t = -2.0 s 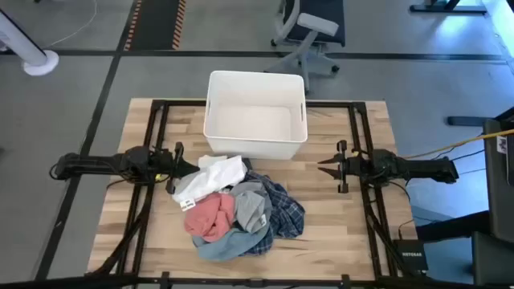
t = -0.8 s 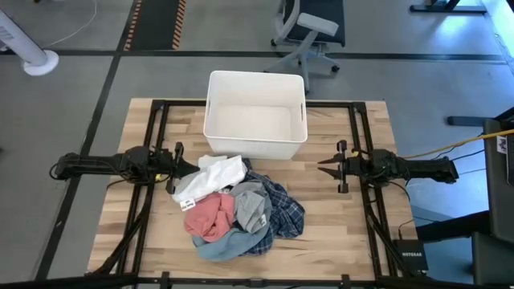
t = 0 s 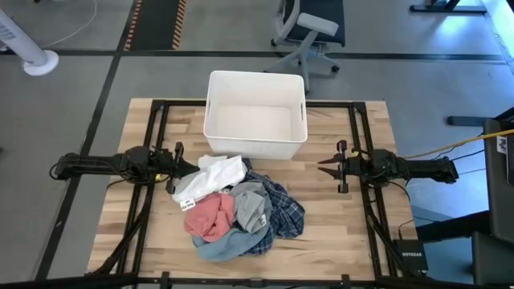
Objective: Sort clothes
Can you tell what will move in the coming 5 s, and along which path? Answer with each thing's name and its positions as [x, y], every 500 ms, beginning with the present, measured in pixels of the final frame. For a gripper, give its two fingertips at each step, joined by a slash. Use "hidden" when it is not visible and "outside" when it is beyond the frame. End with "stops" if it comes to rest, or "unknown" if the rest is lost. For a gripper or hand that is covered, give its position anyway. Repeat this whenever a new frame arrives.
white cloth: [210, 179] [210, 179] [210, 179] [210, 179] [210, 179] [210, 179] [210, 179] [209, 179] [209, 178] [213, 172] [232, 140]
robot's left gripper: [200, 170]/[200, 170] [200, 170]/[200, 170] [200, 169]/[200, 169] [190, 159]/[190, 159] [186, 153]/[186, 153] stops
robot's right gripper: [318, 169]/[318, 164] [318, 168]/[318, 163] [318, 168]/[318, 162] [323, 162]/[324, 157] [311, 156]/[312, 151] [273, 167]/[272, 163] [258, 175]/[255, 172] [252, 174]/[244, 169] [242, 174]/[235, 170] [238, 166]/[237, 166] [240, 135]/[240, 135]

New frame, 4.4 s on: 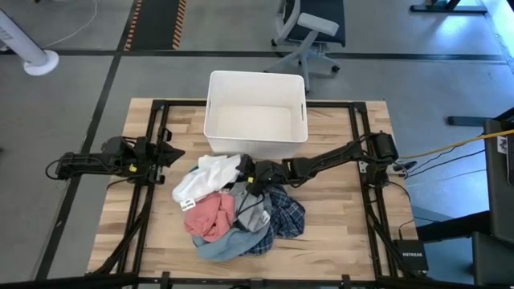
white cloth: [209, 178] [228, 146] [247, 114] [264, 94] [273, 121] [275, 134] stops
robot's right gripper: [238, 167]/[237, 167] [237, 149]/[237, 149] [267, 73]/[267, 72] [268, 72]/[268, 71] [272, 95]/[273, 86] [275, 111]/[273, 98] [272, 117]/[271, 103] stops

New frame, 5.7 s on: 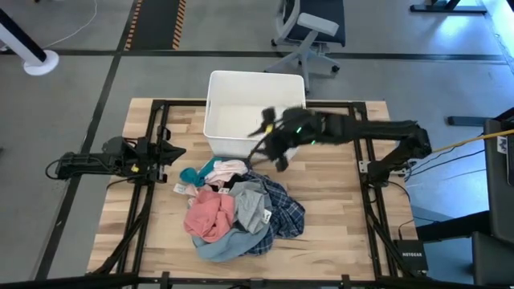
pale pink cloth: [226, 171] [226, 171] [226, 171] [225, 172] [225, 173] [226, 171] [237, 160] [260, 123] [268, 89] [255, 111] [255, 116]
robot's right gripper: [252, 152]/[248, 138] [247, 174]/[241, 165] [234, 175]/[228, 167] [230, 170]/[225, 161] [228, 173]/[224, 167] [229, 167]/[229, 167] [239, 148]/[239, 147] [264, 100]/[264, 99] [271, 75]/[271, 74] [264, 91]/[264, 89] [276, 116]/[273, 105]

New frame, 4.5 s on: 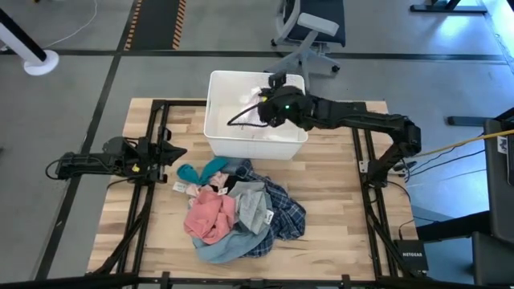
pale pink cloth: [255, 111] [255, 116] [256, 121] stops
grey cloth: [251, 206] [251, 206] [251, 206] [251, 206] [249, 205] [248, 204] [252, 192] [259, 177] [270, 124] [279, 104] [285, 122]
robot's right gripper: [264, 91]/[264, 89] [276, 116]/[273, 105] [270, 174]/[263, 164] [265, 205]/[258, 197] [258, 205]/[251, 198] [251, 200]/[246, 193] [250, 192]/[249, 191] [261, 159]/[261, 158] [277, 94]/[278, 93] [282, 89]/[283, 85] [294, 118]/[292, 106]

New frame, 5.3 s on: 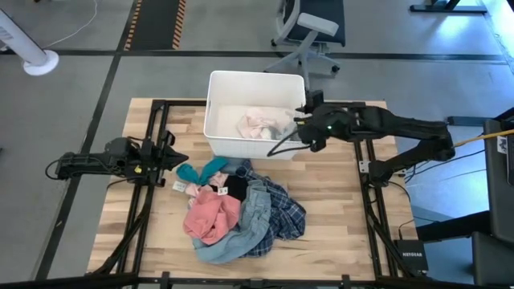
coral red cloth: [211, 216] [211, 216] [211, 216] [211, 216] [211, 213] [230, 191] [245, 168] [257, 145] [270, 122] [272, 117] [272, 116]
robot's right gripper: [298, 122]/[296, 109] [271, 173]/[266, 161] [245, 209]/[238, 200] [237, 216]/[229, 209] [232, 200]/[231, 200] [243, 174]/[243, 173] [263, 108]/[263, 107] [278, 60]/[278, 60] [279, 88]/[280, 79] [295, 154]/[291, 140] [287, 201]/[284, 190]

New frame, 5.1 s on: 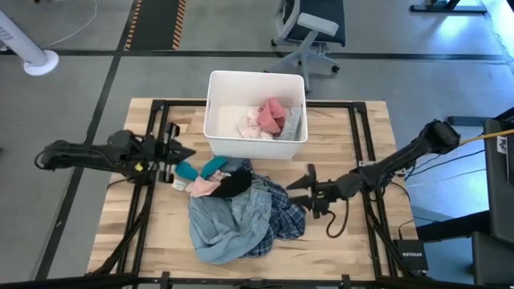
small peach pink garment: [206, 186] [206, 186] [206, 186] [206, 186] [206, 186] [209, 184] [213, 175] [217, 166] [235, 127] [241, 124] [243, 128]
robot's left gripper: [198, 152]/[198, 152] [204, 166]/[204, 166] [197, 174]/[197, 174] [192, 180]/[194, 182] [194, 181]/[197, 186] [205, 190]/[207, 196] [206, 189]/[207, 189] [209, 156]/[209, 157] [227, 118]/[227, 118] [235, 108]/[236, 110] [230, 120]/[234, 126]

